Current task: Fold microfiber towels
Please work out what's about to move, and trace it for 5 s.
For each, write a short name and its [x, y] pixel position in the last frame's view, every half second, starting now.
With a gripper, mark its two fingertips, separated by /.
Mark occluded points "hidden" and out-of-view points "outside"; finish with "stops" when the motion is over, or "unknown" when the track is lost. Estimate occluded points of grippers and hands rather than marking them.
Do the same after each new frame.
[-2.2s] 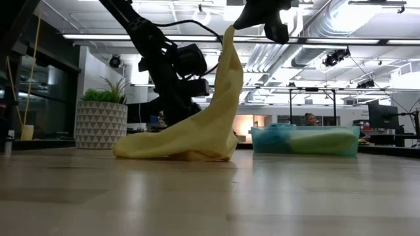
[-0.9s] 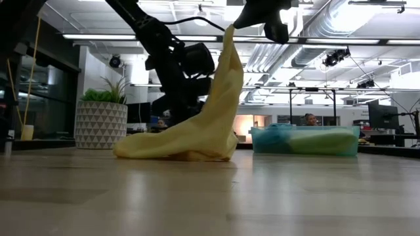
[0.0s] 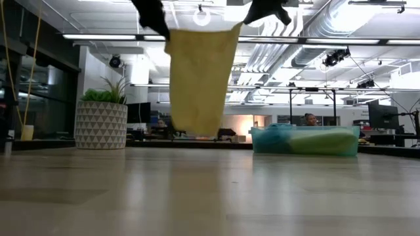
yellow microfiber towel: [200, 79] [180, 96] [143, 116] [121, 128] [122, 128] [123, 129] [129, 128] [185, 100] [184, 92] [139, 108] [186, 114]
robot's left gripper: [170, 31]/[170, 31] [140, 29]/[140, 29] [103, 77]/[103, 77] [96, 81]/[96, 81] [100, 82]/[100, 82] [103, 82]/[103, 82] [96, 82]/[96, 82] [141, 58]/[141, 58] [140, 38]/[140, 38] [128, 49]/[128, 49] [206, 11]/[206, 11]
robot's right gripper: [244, 23]/[244, 23] [262, 46]/[262, 46] [250, 66]/[250, 66] [204, 105]/[211, 115] [193, 151]/[198, 148] [195, 159]/[197, 157] [216, 139]/[216, 139] [236, 50]/[236, 50] [256, 36]/[256, 36] [259, 52]/[259, 52] [285, 32]/[285, 32]

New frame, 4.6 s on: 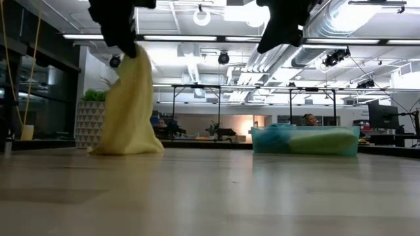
yellow microfiber towel: [130, 111] [200, 115] [197, 134] [187, 133] [187, 133] [177, 132] [176, 132] [177, 132] [186, 125] [212, 95] [207, 98]
robot's left gripper: [134, 44]/[134, 44] [220, 14]/[220, 14] [166, 83]/[166, 83] [137, 81]/[137, 81] [145, 81]/[145, 81] [131, 78]/[131, 78] [137, 78]/[137, 78] [139, 78]/[139, 78] [141, 77]/[141, 77] [156, 37]/[156, 37] [151, 23]/[151, 23]
robot's right gripper: [259, 53]/[259, 53] [294, 28]/[294, 28] [302, 48]/[302, 52] [267, 89]/[268, 97] [257, 153]/[263, 159] [245, 154]/[255, 157] [236, 151]/[246, 156] [225, 152]/[235, 158] [242, 140]/[242, 140] [267, 51]/[267, 51] [270, 40]/[270, 40]

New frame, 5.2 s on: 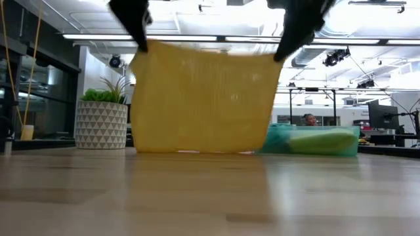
yellow microfiber towel: [205, 100] [178, 131] [189, 144] [187, 144] [185, 145] [185, 146] [186, 146] [185, 149] [184, 151] stops
robot's left gripper: [145, 38]/[145, 38] [59, 102]/[59, 102] [95, 116]/[95, 116] [102, 123]/[102, 123] [118, 123]/[118, 123] [130, 119]/[130, 119] [137, 114]/[136, 115] [123, 104]/[119, 107] [96, 109]/[79, 108] [92, 143]/[72, 149] [90, 146]/[75, 150]
robot's right gripper: [276, 60]/[276, 60] [308, 111]/[308, 111] [282, 116]/[282, 116] [272, 121]/[272, 121] [269, 131]/[269, 131] [267, 134]/[267, 134] [265, 133]/[266, 133] [262, 107]/[272, 110] [280, 93]/[284, 98] [275, 102]/[279, 108] [281, 142]/[273, 145]

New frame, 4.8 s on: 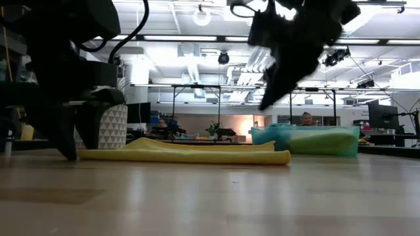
yellow microfiber towel: [184, 153] [180, 153] [179, 153] [178, 144] [184, 144] [179, 143] [184, 144] [187, 145] [189, 146] [192, 147] [193, 149]
robot's left gripper: [92, 145]/[74, 150] [86, 147]/[75, 150] [74, 149]/[73, 149] [48, 124]/[48, 124] [83, 126]/[83, 126] [80, 108]/[80, 108] [104, 119]/[104, 119] [104, 128]/[104, 128] [106, 129]/[107, 129] [110, 129]/[111, 129] [115, 130]/[118, 128]
robot's right gripper: [265, 102]/[261, 109] [288, 171]/[280, 169] [286, 170]/[286, 170] [286, 124]/[286, 124] [275, 131]/[275, 131] [281, 135]/[281, 135] [274, 135]/[274, 135] [276, 138]/[276, 138] [272, 136]/[272, 136] [272, 136]/[272, 136] [267, 134]/[275, 137]

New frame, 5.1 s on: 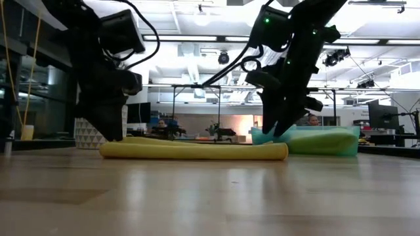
yellow microfiber towel: [194, 150] [194, 149] [194, 149] [194, 149] [194, 150] [194, 151] [209, 150] [227, 149] [246, 148] [242, 144] [232, 140]
robot's left gripper: [115, 131]/[119, 128] [121, 101]/[126, 93] [142, 103]/[142, 98] [152, 112]/[152, 112] [149, 125]/[149, 125] [144, 149]/[144, 149] [139, 151]/[139, 151] [165, 144]/[165, 144] [216, 134]/[216, 134] [215, 139]/[215, 139] [211, 114]/[211, 114]
robot's right gripper: [265, 133]/[275, 136] [278, 106]/[289, 111] [287, 114]/[295, 118] [295, 114]/[303, 128] [279, 137]/[297, 158] [251, 142]/[273, 163] [262, 152]/[269, 158] [297, 143]/[297, 143] [325, 137]/[325, 137] [292, 108]/[292, 108] [261, 99]/[261, 99]

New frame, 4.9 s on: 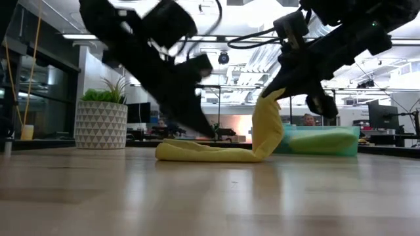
yellow microfiber towel: [234, 140] [223, 140] [213, 140] [204, 140] [202, 144] [200, 144] [198, 146] [198, 146] [198, 146] [200, 146] [243, 136]
robot's left gripper: [216, 126]/[216, 126] [152, 113]/[152, 113] [141, 143]/[141, 143] [147, 144]/[147, 144] [148, 143]/[148, 143] [149, 142]/[149, 142] [153, 129]/[153, 129] [150, 124]/[150, 124] [150, 145]/[150, 145] [154, 145]/[154, 145] [157, 128]/[157, 128]
robot's right gripper: [264, 98]/[264, 98] [253, 96]/[253, 96] [235, 101]/[235, 101] [194, 103]/[194, 103] [191, 118]/[192, 118] [181, 95]/[194, 117] [227, 91]/[239, 106] [260, 109]/[277, 133] [241, 136]/[262, 160] [225, 139]/[246, 162] [239, 150]/[240, 152]

